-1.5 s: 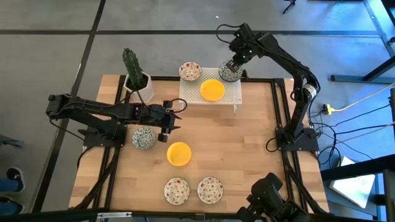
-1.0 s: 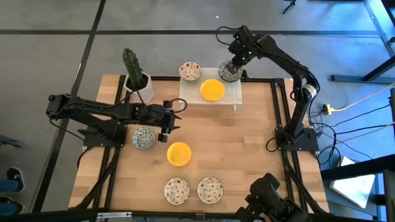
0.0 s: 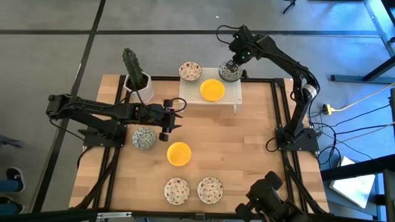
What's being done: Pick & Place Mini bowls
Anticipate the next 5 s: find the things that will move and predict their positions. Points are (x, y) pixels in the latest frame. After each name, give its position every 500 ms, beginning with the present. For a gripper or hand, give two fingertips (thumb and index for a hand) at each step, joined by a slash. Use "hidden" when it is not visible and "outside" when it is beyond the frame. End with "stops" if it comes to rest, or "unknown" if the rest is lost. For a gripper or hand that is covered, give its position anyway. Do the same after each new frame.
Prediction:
robot's left gripper: (182, 118)/(182, 125) (181, 114)/(181, 121) (184, 109)/(185, 117) (183, 120)/(186, 126) (167, 148)/(167, 154) (151, 144)/(153, 150) (147, 137)/(149, 142) (145, 141)/(148, 149) (144, 141)/(146, 147) (147, 147)/(147, 147) (151, 148)/(151, 148)
robot's right gripper: (235, 60)/(236, 60) (226, 65)/(226, 65) (213, 112)/(213, 112) (211, 130)/(211, 127) (210, 135)/(210, 130) (210, 135)/(210, 129) (210, 135)/(210, 130) (210, 135)/(211, 130) (210, 135)/(211, 130) (213, 134)/(214, 129) (216, 134)/(216, 129)

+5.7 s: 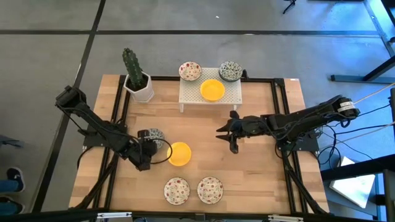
red floral bowl: (210, 190) (210, 190) (210, 180) (209, 176) (208, 182) (211, 187) (212, 185) (213, 183) (211, 180) (199, 154) (188, 106)
robot's left gripper: (154, 147)/(155, 154) (161, 136)/(163, 142) (162, 138)/(165, 145) (162, 140)/(164, 147) stops
robot's right gripper: (216, 136)/(216, 131) (216, 170)/(214, 165) (211, 182)/(210, 177) (210, 175)/(209, 173) (214, 180)/(212, 176) (213, 176)/(211, 171) (222, 176)/(219, 172) (226, 185)/(222, 182) (223, 188)/(221, 186) (211, 170)/(211, 169) (193, 101)/(193, 101)

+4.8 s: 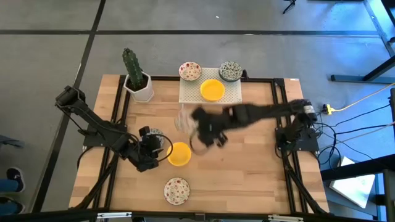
red floral bowl: (187, 121) (190, 83) (191, 68) stops
human hand: outside (220, 221)/(220, 214) (218, 220)/(218, 213) (217, 221)/(217, 213) (221, 219)/(221, 210) (225, 214)/(226, 199) (225, 212)/(226, 198) (226, 211)/(226, 196) (227, 213)/(227, 198) (229, 216)/(228, 204) outside
robot's left gripper: (161, 142)/(163, 149) (161, 141)/(163, 149) (161, 141)/(163, 149) (160, 140)/(162, 147) (160, 140)/(162, 147) (160, 140)/(162, 147) (160, 139)/(162, 146) (160, 139)/(162, 146) (160, 139)/(162, 146) (160, 144)/(162, 152) (169, 158)/(167, 165)
robot's right gripper: (198, 130)/(198, 130) (197, 75)/(197, 75) (195, 76)/(195, 76) (194, 77)/(193, 74) (198, 77)/(197, 74) (201, 62)/(201, 62) (199, 64)/(199, 64) (200, 63)/(200, 63) (200, 65)/(200, 65) (200, 71)/(200, 70) (205, 95)/(205, 95)

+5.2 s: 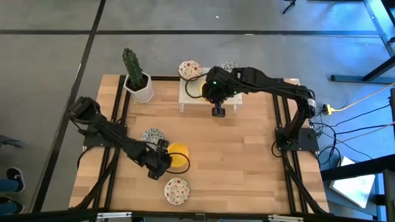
yellow bowl: (177, 155) (173, 146) (192, 114) (212, 81) (212, 87) (212, 90) stops
robot's left gripper: (169, 157)/(168, 163) (170, 155)/(170, 155) (193, 122)/(193, 122) (212, 94)/(212, 94) (211, 94)/(211, 96) (217, 93)/(217, 100) (218, 83)/(219, 90) (218, 92)/(218, 99) (216, 91)/(216, 98) (194, 108)/(195, 114) (190, 155)/(189, 160)
robot's right gripper: (207, 98)/(207, 98) (213, 102)/(213, 102) (233, 100)/(233, 99) (235, 100)/(235, 100) (235, 101)/(235, 101) (235, 101)/(235, 101) (235, 100)/(235, 100) (236, 101)/(236, 100) (236, 101)/(236, 100) (237, 103)/(238, 102) (235, 113)/(235, 113)

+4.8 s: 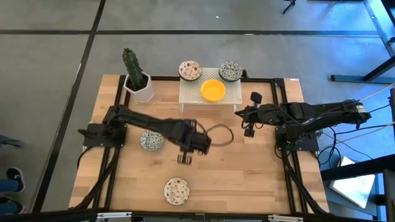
red floral bowl: (177, 191) (177, 191) (179, 187) (180, 182) (183, 167) (189, 106) (192, 69) stops
robot's left gripper: (191, 140)/(191, 145) (187, 164)/(185, 171) (178, 170)/(177, 179) (177, 176)/(176, 178) (188, 157)/(188, 157) (179, 67)/(179, 67) (182, 66)/(182, 66) (176, 64)/(178, 65) (176, 63)/(180, 65) (196, 61)/(200, 64) (198, 60)/(202, 63)

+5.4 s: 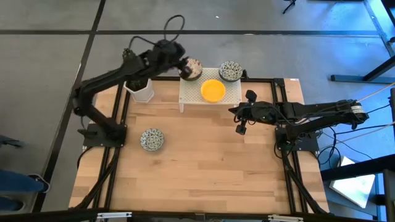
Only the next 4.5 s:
blue patterned bowl: (152, 139) (152, 139) (152, 139) (152, 139) (157, 139) (165, 142) (178, 151) (181, 152) (186, 149) (198, 138)
robot's left gripper: (185, 52)/(189, 57) (167, 101)/(169, 106) (152, 144)/(153, 149) (150, 148)/(150, 156) (151, 147)/(151, 153) (160, 151)/(160, 152) (172, 158)/(172, 158) (173, 158)/(173, 158) (179, 157)/(177, 159) (182, 143)/(182, 150)
robot's right gripper: (229, 109)/(229, 109) (223, 118)/(223, 117) (219, 108)/(219, 108) (217, 114)/(219, 110) (217, 118)/(218, 113) (205, 132)/(205, 127) (196, 160)/(193, 156) (190, 159)/(187, 155) (193, 159)/(193, 158) (207, 143)/(206, 143)

